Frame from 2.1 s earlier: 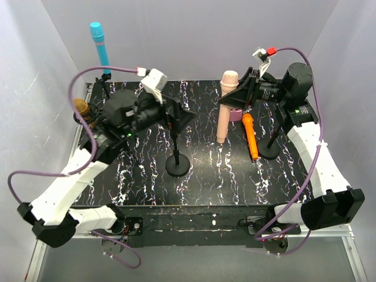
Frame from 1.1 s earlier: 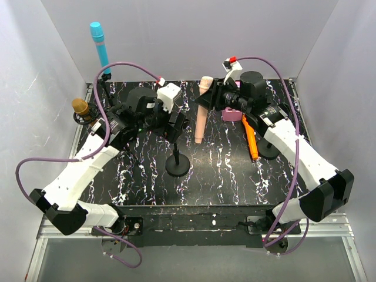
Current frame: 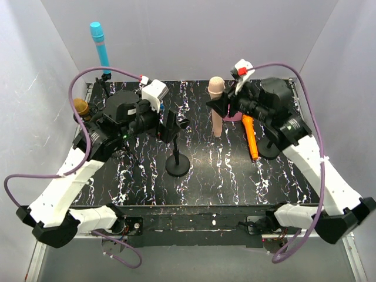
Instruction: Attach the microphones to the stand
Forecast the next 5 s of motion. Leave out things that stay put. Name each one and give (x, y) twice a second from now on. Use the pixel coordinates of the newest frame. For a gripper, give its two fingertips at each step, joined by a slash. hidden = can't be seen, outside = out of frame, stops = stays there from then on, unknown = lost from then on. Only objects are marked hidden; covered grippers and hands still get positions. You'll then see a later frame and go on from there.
peach microphone: (217, 105) (210, 102) (205, 102) (203, 103) (198, 108) (194, 113) (191, 115) stops
robot's left gripper: (160, 115)/(181, 128) (163, 118)/(182, 132) (166, 117)/(184, 130) (170, 120)/(182, 133) (177, 125)/(180, 128) (177, 126)/(181, 131) (173, 123)/(186, 134) (164, 123)/(179, 136) (159, 141)/(173, 156) (165, 137)/(178, 153) (171, 132)/(181, 144)
robot's right gripper: (207, 101)/(214, 95) (201, 97)/(208, 93) (197, 95)/(203, 91) (195, 97)/(202, 93) (192, 101)/(198, 97) (183, 108)/(190, 105) (181, 111)/(187, 107) (181, 116)/(195, 107) (197, 119)/(212, 106) (220, 116)/(233, 99) (223, 139)/(230, 123)

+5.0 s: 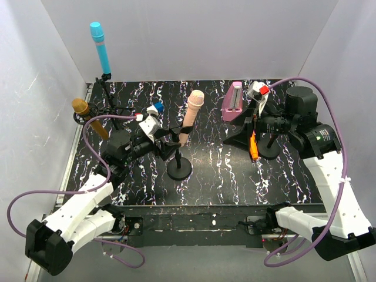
peach microphone: (191, 116) (191, 114) (193, 94) (193, 73) (187, 59) (184, 59) stops
black round-base microphone stand: (179, 157) (179, 156) (179, 136) (179, 115) (178, 101) stops
robot's left gripper: (171, 132)/(181, 143) (176, 135)/(179, 138) (181, 116)/(184, 118) (180, 93)/(183, 95) (177, 80)/(180, 82) (171, 82)/(180, 87) (160, 83)/(178, 90) (159, 100)/(174, 103) (164, 127)/(176, 127) (166, 133)/(176, 132) (165, 135)/(176, 134)
robot's right gripper: (223, 140)/(230, 123) (223, 141)/(229, 124) (226, 142)/(232, 125) (228, 146)/(234, 129) (228, 149)/(234, 132) (230, 147)/(236, 131) (236, 143)/(245, 127) (257, 126)/(276, 118) (246, 148)/(259, 137) (271, 122)/(292, 110) (283, 112)/(302, 106)

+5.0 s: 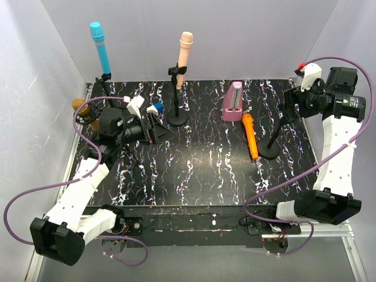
orange microphone: (250, 135) (250, 135) (250, 135) (245, 134) (239, 132) (238, 132) (238, 132) (238, 132) (238, 133) (239, 134) (246, 126)
black round-base microphone stand: (274, 136) (274, 136) (274, 136) (253, 147) (229, 160) (224, 163) stops
robot's left gripper: (165, 135)/(176, 134) (165, 136)/(176, 135) (165, 136)/(176, 136) (166, 137)/(177, 137) (166, 142)/(177, 141) stops
robot's right gripper: (283, 113)/(302, 106) (281, 112)/(291, 107) (280, 112)/(280, 111) (257, 120)/(258, 119) (225, 138)/(225, 135) (225, 138)/(228, 119) (241, 123)/(255, 122) (235, 126)/(249, 131) (235, 131)/(246, 135) (235, 134)/(245, 138) (240, 136)/(246, 139)

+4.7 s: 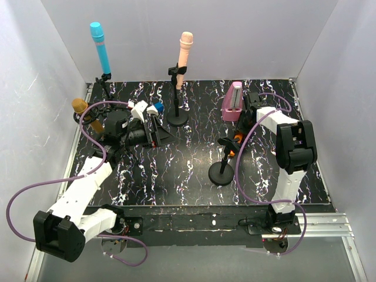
orange microphone: (239, 135) (251, 121) (260, 95) (255, 86) (251, 86) (241, 87) (217, 102) (207, 119) (204, 120) (202, 122) (210, 124)
robot's left gripper: (167, 141)/(177, 139) (168, 137)/(178, 135) (201, 114)/(207, 116) (243, 120)/(251, 125) (250, 114)/(255, 117) (246, 117)/(249, 119) (211, 124)/(214, 130) (198, 140)/(201, 146) (194, 139)/(198, 145) (193, 142)/(197, 148) (201, 141)/(204, 147)
robot's right gripper: (236, 135)/(243, 138) (244, 126)/(251, 128) (252, 98)/(258, 98) (245, 88)/(249, 87) (243, 92)/(246, 91) (242, 106)/(245, 96) (245, 130)/(245, 114) (246, 125)/(246, 110) (237, 151)/(239, 127) (234, 155)/(236, 134) (231, 153)/(232, 135)

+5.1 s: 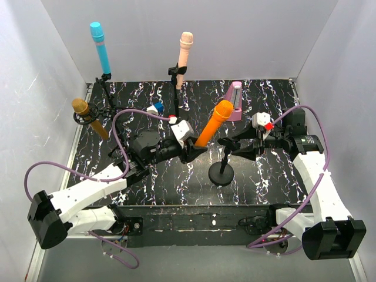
orange microphone: (213, 125) (220, 127) (224, 131) (225, 133) (224, 135) (225, 135) (225, 136) (230, 124) (259, 92) (273, 85) (280, 84)
black round-base microphone stand: (224, 163) (223, 164) (223, 164) (222, 164) (222, 163) (222, 163) (222, 163) (228, 156) (257, 126) (266, 120) (268, 118)
robot's left gripper: (203, 141)/(207, 147) (211, 141)/(214, 147) (219, 147)/(221, 153) (217, 145)/(219, 152) (211, 137)/(218, 155) (195, 132)/(207, 152) (179, 136)/(194, 155) (177, 138)/(192, 156) (168, 136)/(184, 155) (165, 137)/(182, 155) (158, 134)/(175, 152)
robot's right gripper: (231, 152)/(232, 138) (231, 148)/(231, 141) (231, 148)/(231, 141) (230, 152)/(231, 138) (230, 154)/(231, 137) (229, 149)/(229, 132) (225, 145)/(225, 136) (228, 136)/(229, 131) (256, 99)/(260, 97) (264, 97)/(275, 91) (274, 105)/(293, 96)

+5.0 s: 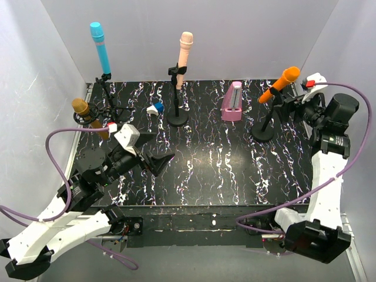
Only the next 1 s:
robot's left gripper: (158, 134)/(175, 152) (142, 135)/(162, 146) (126, 111)/(152, 119)
robot's right gripper: (275, 106)/(294, 98) (272, 131)/(294, 125) (284, 140)/(312, 140)

